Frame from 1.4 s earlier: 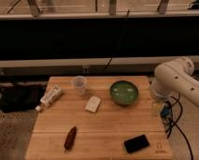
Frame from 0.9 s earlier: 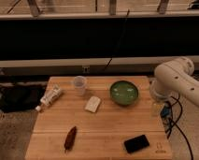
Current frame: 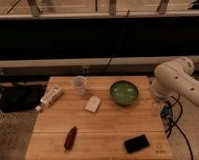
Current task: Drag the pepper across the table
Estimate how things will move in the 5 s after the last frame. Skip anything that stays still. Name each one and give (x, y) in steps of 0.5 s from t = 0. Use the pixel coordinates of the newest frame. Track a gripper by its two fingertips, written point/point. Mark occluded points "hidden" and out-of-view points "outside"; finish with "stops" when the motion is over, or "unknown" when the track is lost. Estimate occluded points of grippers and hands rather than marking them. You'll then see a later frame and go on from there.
robot's right gripper: (154, 115)/(148, 93) (146, 116)/(140, 94) (134, 118)/(126, 96) (123, 119)/(113, 98) (113, 121)/(101, 101) (107, 123)/(93, 105) (102, 127)/(86, 111) (95, 132)/(79, 118) (90, 136)/(72, 124) (88, 137)/(70, 127) (87, 138)/(68, 130)

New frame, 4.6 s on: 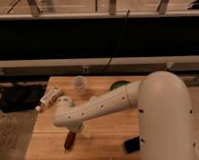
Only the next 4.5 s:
dark red pepper: (71, 139) (71, 139) (71, 139) (71, 139) (71, 139) (74, 140) (79, 141) (84, 139) (91, 136) (94, 132)
robot's right gripper: (88, 137)/(69, 128) (87, 138)/(68, 130) (87, 139)/(67, 132) (87, 139)/(67, 134) (86, 139)/(69, 136) (82, 139)/(73, 137) (79, 139)/(77, 138) (86, 136)/(84, 135) (92, 132)/(90, 132) (95, 129)/(93, 129)

